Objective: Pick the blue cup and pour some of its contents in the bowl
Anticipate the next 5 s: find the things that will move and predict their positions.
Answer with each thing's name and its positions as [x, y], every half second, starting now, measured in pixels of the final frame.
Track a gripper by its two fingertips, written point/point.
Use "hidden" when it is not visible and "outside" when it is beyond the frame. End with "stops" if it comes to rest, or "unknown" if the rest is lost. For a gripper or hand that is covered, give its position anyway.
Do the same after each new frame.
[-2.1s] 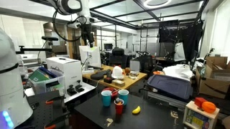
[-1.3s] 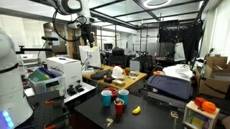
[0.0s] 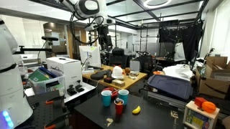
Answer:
gripper: [109, 51]/[103, 50] [127, 59]/[121, 58] [139, 62]/[133, 61] [145, 70]/[139, 69] [144, 78]/[138, 75] [143, 81]/[137, 77] [139, 83]/[134, 79] [137, 83]/[132, 78] [132, 87]/[128, 81] [126, 92]/[125, 84] [125, 96]/[126, 86]

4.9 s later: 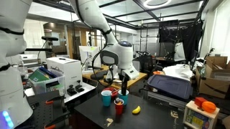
gripper: [124, 95]/[125, 86] [126, 100]/[128, 89] [127, 102]/[128, 91] [127, 102]/[129, 92] [127, 102]/[129, 92] [127, 102]/[128, 92] [123, 102]/[124, 92] [125, 108]/[128, 97] [123, 115]/[129, 105] [123, 120]/[132, 112] [120, 121]/[129, 115]

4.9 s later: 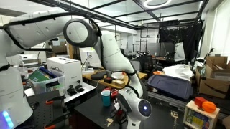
gripper: [121, 122]/[130, 115] [121, 119]/[130, 114] [119, 118]/[129, 112] [118, 117]/[127, 111] [115, 115]/[124, 110] [113, 113]/[122, 108] [113, 112]/[121, 107] [112, 111]/[121, 106] [112, 110]/[119, 106] [114, 109]/[117, 107] [115, 108]/[118, 106]

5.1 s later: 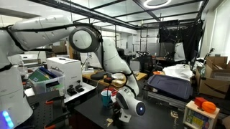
red cup: [119, 106] [119, 106] [119, 106] [119, 105] [119, 99] [117, 94] [115, 90] [113, 83] [111, 77] [108, 74] [107, 72]
gripper: [115, 108]/[118, 106] [116, 107]/[118, 105] [116, 107]/[119, 105] [116, 107]/[119, 105] [118, 102]/[121, 100] [116, 98]/[119, 96] [114, 94]/[116, 92] [112, 88]/[115, 86] [111, 82]/[113, 80] [107, 80]/[109, 78] [106, 78]/[107, 76]

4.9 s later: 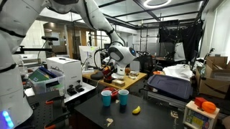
red cup: [107, 72] [105, 72] [105, 74] [105, 75] [106, 77] [108, 78] [110, 79] [113, 80] [115, 81] [116, 83] [116, 85]
gripper: [106, 78]/[108, 76] [105, 76]/[106, 75] [104, 78]/[106, 76] [104, 80]/[106, 79] [105, 82]/[106, 81] [107, 83]/[109, 82] [111, 81]/[112, 80] [114, 82]/[115, 81] [115, 85]/[116, 84] [115, 89]/[116, 87] [116, 90]/[117, 89]

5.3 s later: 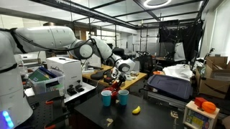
red cup: [116, 86] [117, 86] [117, 86] [118, 87] [119, 88] [120, 88] [120, 88] [119, 88] [118, 88] [116, 89] [115, 89]
gripper: [116, 90]/[117, 89] [117, 90]/[118, 89] [118, 91]/[119, 89] [119, 91]/[120, 90] [121, 92]/[121, 90] [123, 93]/[123, 91] [122, 94]/[122, 93] [121, 93]/[122, 91] [120, 93]/[120, 92] [118, 92]/[118, 91] [117, 91]/[118, 90]

